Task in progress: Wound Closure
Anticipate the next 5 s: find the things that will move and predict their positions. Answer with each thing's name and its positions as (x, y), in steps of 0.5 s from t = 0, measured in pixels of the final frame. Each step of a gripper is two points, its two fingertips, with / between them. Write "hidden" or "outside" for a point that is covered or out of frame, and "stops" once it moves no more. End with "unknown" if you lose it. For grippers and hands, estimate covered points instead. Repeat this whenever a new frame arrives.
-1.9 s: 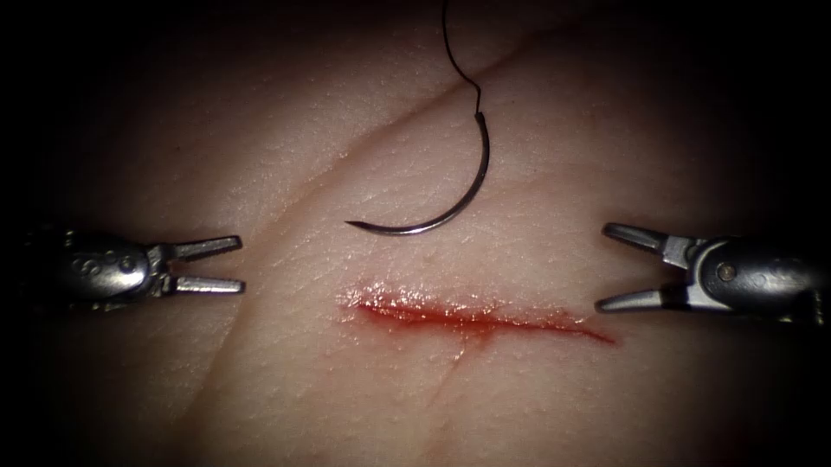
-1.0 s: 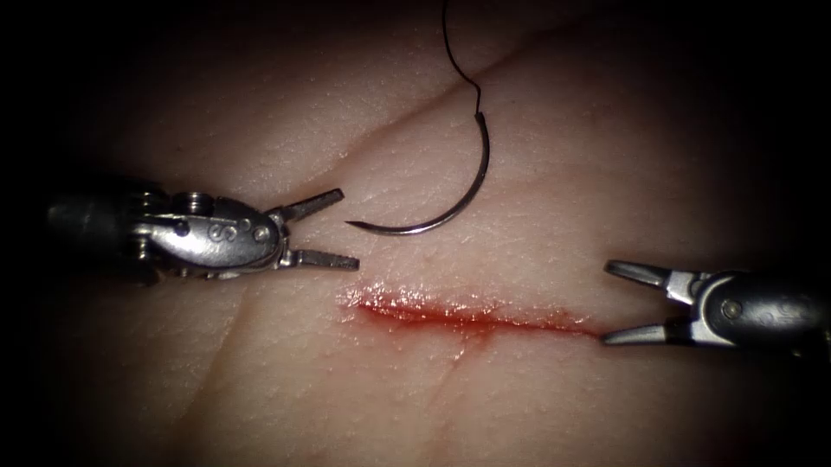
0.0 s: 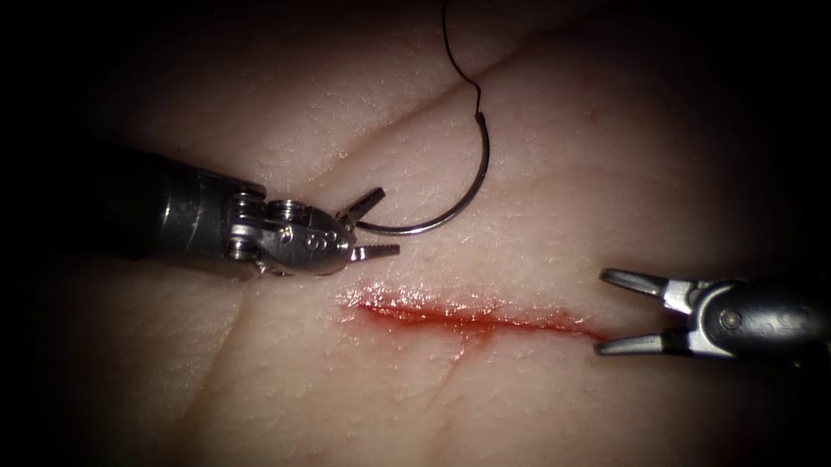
curved suture needle: (439, 195) (439, 195) (417, 188) (414, 186) (426, 207) (434, 218) (436, 219) (467, 224) (482, 241) (464, 259) (427, 276)
black suture thread: (458, 57) (458, 57) (414, 47) (397, 41) (400, 51) (410, 56) (403, 58) (435, 61) (439, 75) (427, 84) (392, 91)
left gripper: (383, 192)/(399, 249) (388, 202)/(400, 254) (384, 235)/(390, 254) (376, 238)/(383, 256) (381, 261)/(387, 278) (387, 272)/(393, 289) (388, 275)/(395, 292) (351, 249)/(396, 327) (348, 234)/(399, 349) (387, 231)/(404, 343) (415, 244)/(409, 344)
right gripper: (601, 275)/(595, 349) (601, 282)/(595, 355) (593, 270)/(587, 327) (558, 215)/(535, 276) (525, 180)/(491, 226) (489, 157)/(444, 200) (448, 152)/(420, 174) (472, 145)/(451, 163) (480, 148)/(462, 170) (451, 162)/(438, 190) (410, 177)/(400, 211)

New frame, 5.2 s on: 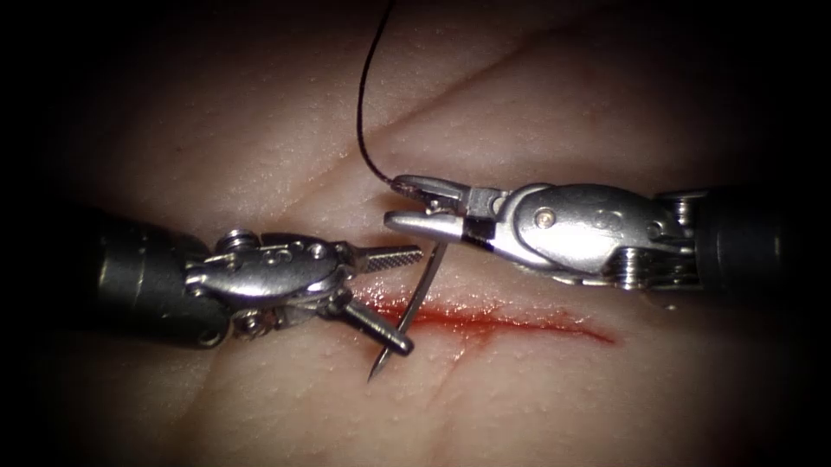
curved suture needle: (410, 284) (393, 297) (390, 300) (388, 296) (387, 296) (374, 301) (375, 301) (413, 264) (442, 231) (451, 218) (423, 217)
black suture thread: (370, 95) (359, 103) (348, 113) (331, 117) (332, 118) (322, 118) (316, 120) (324, 139) (335, 162) (343, 180) (331, 179)
left gripper: (421, 253)/(412, 349) (420, 270)/(419, 339) (422, 296)/(419, 318) (420, 285)/(419, 306) (418, 284)/(418, 304) (412, 291)/(409, 311) (413, 290)/(410, 310) (385, 264)/(392, 332) (388, 271)/(397, 337) (423, 309)/(425, 320) (422, 337)/(423, 346)
right gripper: (392, 183)/(384, 219) (373, 196)/(366, 233) (372, 195)/(363, 243) (400, 171)/(376, 261) (422, 178)/(388, 270) (414, 174)/(379, 266) (394, 193)/(372, 250) (417, 176)/(407, 208) (436, 158)/(430, 187) (432, 160)/(432, 187) (405, 162)/(404, 189)

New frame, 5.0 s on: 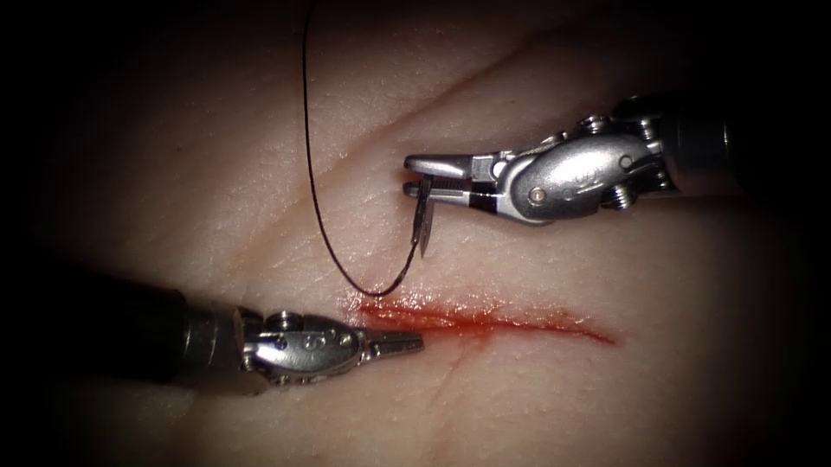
curved suture needle: (423, 217) (419, 214) (415, 244) (415, 277) (411, 294) (407, 298) (410, 298) (417, 311) (424, 316) (437, 295) (449, 274)
black suture thread: (331, 179) (326, 180) (329, 188) (340, 200) (343, 204) (342, 206) (339, 206) (338, 210) (338, 213) (341, 206) (345, 200)
left gripper: (422, 337)/(423, 346) (419, 358)/(421, 368) (411, 361)/(413, 372) (408, 366)/(409, 376) (406, 366)/(408, 376) (405, 365)/(407, 375) (404, 365)/(405, 376) (403, 365)/(404, 375) (404, 363)/(405, 374) (410, 356)/(412, 367) (416, 349)/(418, 361)
right gripper: (405, 162)/(404, 189) (403, 165)/(401, 189) (399, 196)/(398, 218) (401, 228)/(401, 247) (399, 243)/(399, 262) (396, 246)/(396, 266) (399, 249)/(397, 270) (405, 267)/(403, 286) (413, 276)/(410, 296) (425, 255)/(421, 276) (438, 234)/(433, 256)

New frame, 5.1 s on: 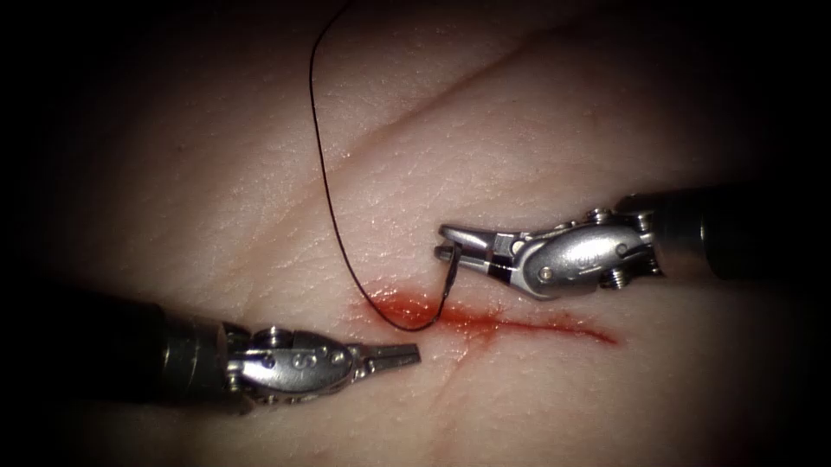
curved suture needle: (452, 270) (458, 250) (462, 243) (466, 241) (463, 226) (458, 206) (435, 188) (428, 203) (422, 214) stops
black suture thread: (345, 198) (347, 189) (349, 186) (353, 185) (348, 168) (340, 145) (314, 106) (314, 116) (313, 122) (317, 114) (317, 109)
right gripper: (440, 230)/(435, 252) (445, 208)/(440, 231) (448, 198)/(443, 221) (455, 194)/(449, 217) (457, 175)/(451, 199) (457, 153)/(452, 176) (428, 109)/(425, 130) (421, 129)/(417, 149) (411, 145)/(409, 164) (410, 146)/(408, 163) (411, 154)/(409, 170)

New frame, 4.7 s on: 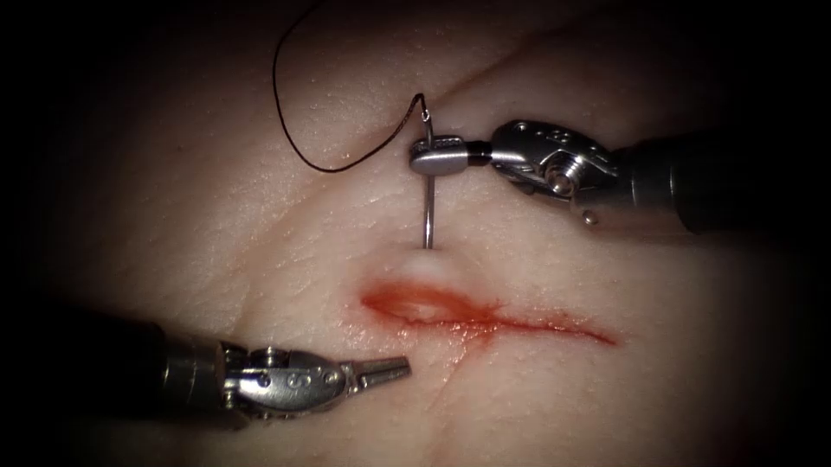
curved suture needle: (427, 213) (425, 213) (416, 272) (417, 284) (419, 274) (420, 272) (424, 274) (425, 307) (423, 319) (419, 307) (419, 306)
black suture thread: (318, 110) (317, 109) (310, 133) (309, 137) (309, 132) (310, 131) (313, 129) (311, 139) stops
left gripper: (406, 361)/(409, 372) (409, 361)/(412, 372) (411, 362)/(413, 372) (410, 361)/(413, 372) (407, 361)/(410, 373) (405, 363)/(408, 374) (401, 366)/(404, 377) (403, 365)/(406, 377) (406, 370)/(407, 383) (405, 373)/(406, 397) (397, 363)/(401, 405)
right gripper: (413, 147)/(412, 163) (409, 158)/(408, 174) (398, 217)/(397, 232) (390, 220)/(393, 252) (396, 179)/(389, 231) (420, 167)/(404, 216) (414, 183)/(408, 198) (409, 221)/(404, 237) (427, 229)/(426, 255) (463, 208)/(465, 248) (469, 209)/(471, 250)

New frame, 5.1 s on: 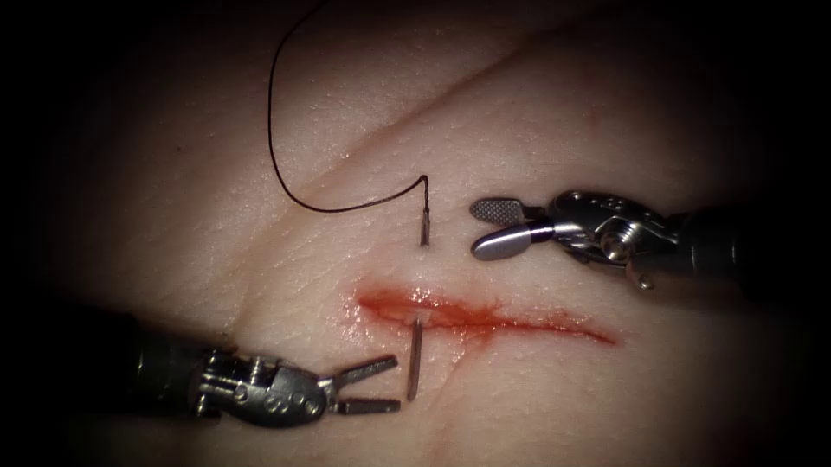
curved suture needle: (419, 306) (419, 306) (420, 306) (423, 307) (418, 357) (418, 422) (431, 320) (417, 223) (429, 242) (442, 261) (452, 276)
black suture thread: (310, 137) (310, 137) (310, 138) (309, 140) (322, 135) (373, 147) (440, 147) (441, 145) (441, 150) (441, 155) (440, 158)
left gripper: (395, 361)/(400, 406) (408, 343)/(413, 402) (421, 332)/(425, 394) (430, 350)/(431, 371) (421, 393)/(422, 415) (413, 458)/(412, 465) (427, 392)/(432, 422) (432, 298)/(439, 326) (445, 312)/(450, 337) (457, 326)/(462, 349) (467, 337)/(471, 358)
right gripper: (470, 209)/(473, 250) (466, 215)/(468, 257) (464, 219)/(465, 262) (467, 218)/(467, 262) (469, 223)/(468, 259) (480, 245)/(478, 256) (496, 248)/(493, 257) (504, 250)/(503, 300) (477, 242)/(475, 284) (451, 235)/(448, 269) (430, 228)/(426, 257)

